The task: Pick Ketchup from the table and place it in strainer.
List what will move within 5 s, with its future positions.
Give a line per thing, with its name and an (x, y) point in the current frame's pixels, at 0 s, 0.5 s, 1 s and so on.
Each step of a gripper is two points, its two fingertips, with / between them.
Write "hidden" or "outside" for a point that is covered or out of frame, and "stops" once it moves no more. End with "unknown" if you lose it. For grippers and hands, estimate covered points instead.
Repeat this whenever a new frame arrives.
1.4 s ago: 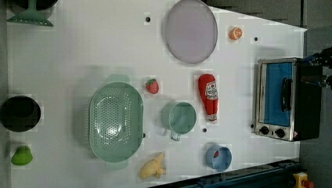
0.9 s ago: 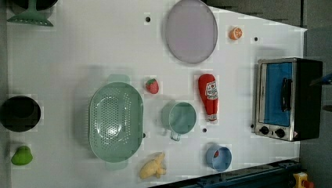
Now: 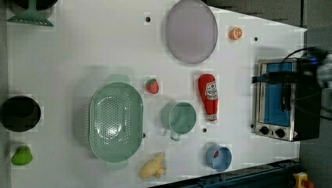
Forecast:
red ketchup bottle: (209, 95) (209, 95) (209, 95) (208, 96) (215, 96) (238, 96) (256, 96) (204, 108) (152, 120) (124, 121) (115, 118)
robot gripper: (253, 79)/(255, 80) (229, 89)/(231, 90) (214, 93)/(217, 94) (204, 97)/(209, 97) (206, 100)/(214, 100) (228, 99)/(236, 100) (244, 98)/(253, 99) (192, 109)/(200, 110) (140, 120)/(148, 120) (119, 121)/(126, 121) (135, 108)/(140, 108)

